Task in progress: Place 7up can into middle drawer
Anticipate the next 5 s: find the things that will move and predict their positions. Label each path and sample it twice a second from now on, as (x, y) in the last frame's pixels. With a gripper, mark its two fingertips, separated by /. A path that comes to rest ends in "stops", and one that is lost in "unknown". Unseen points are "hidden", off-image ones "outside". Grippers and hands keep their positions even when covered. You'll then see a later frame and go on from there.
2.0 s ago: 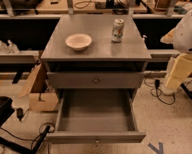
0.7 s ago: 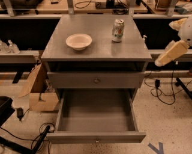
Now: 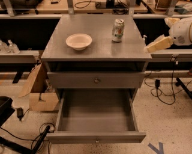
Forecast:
silver and green 7up can: (118, 30) (118, 30) (118, 30) (118, 30) (118, 30) (118, 30) (118, 30) (118, 30) (118, 29) (120, 26) (124, 20)
robot gripper with yellow fingers: (145, 50)/(165, 20) (143, 50)/(164, 21) (142, 48)/(164, 21) (134, 40)/(156, 18) (127, 32)/(148, 14) (120, 27)/(140, 12) (113, 26)/(132, 14) (110, 27)/(128, 18) (110, 26)/(118, 21) (113, 23)/(118, 19) (116, 18)/(121, 12)

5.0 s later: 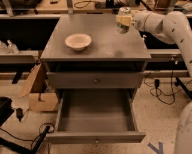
silver and green 7up can: (124, 20) (125, 22) (121, 31) (115, 43) (112, 56) (102, 83) (96, 95) (91, 98) (87, 103) (85, 108) (83, 112)
robot gripper with yellow fingers: (116, 18)/(121, 12) (116, 19)/(122, 13) (112, 30)/(118, 22) (107, 42)/(114, 33) (104, 56)/(111, 45) (94, 83)/(101, 72) (89, 96)/(94, 85) (85, 99)/(90, 89) (81, 106)/(85, 95) (79, 110)/(82, 100) (79, 115)/(81, 105)

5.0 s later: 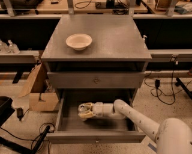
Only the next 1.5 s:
robot gripper with yellow fingers: (79, 115)/(81, 105) (78, 116)/(81, 107) (77, 116)/(80, 107) (77, 119)/(81, 103)

